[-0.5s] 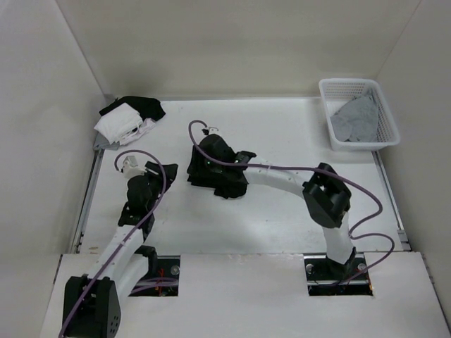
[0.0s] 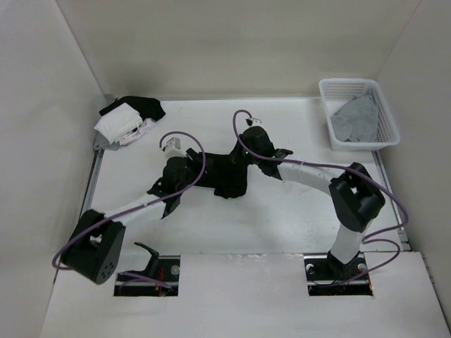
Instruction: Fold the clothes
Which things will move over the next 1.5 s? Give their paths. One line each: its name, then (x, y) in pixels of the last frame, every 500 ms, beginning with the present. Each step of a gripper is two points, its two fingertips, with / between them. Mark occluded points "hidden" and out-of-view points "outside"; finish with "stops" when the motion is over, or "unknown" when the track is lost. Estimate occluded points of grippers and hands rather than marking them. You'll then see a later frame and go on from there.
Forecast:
robot's left gripper: (203, 164)/(211, 160) (194, 179)/(201, 175) (188, 177)/(195, 171) (172, 172)/(184, 164)
robot's right gripper: (228, 156)/(228, 156) (227, 158)/(228, 159) (234, 154)/(236, 155) (249, 150)/(258, 153)

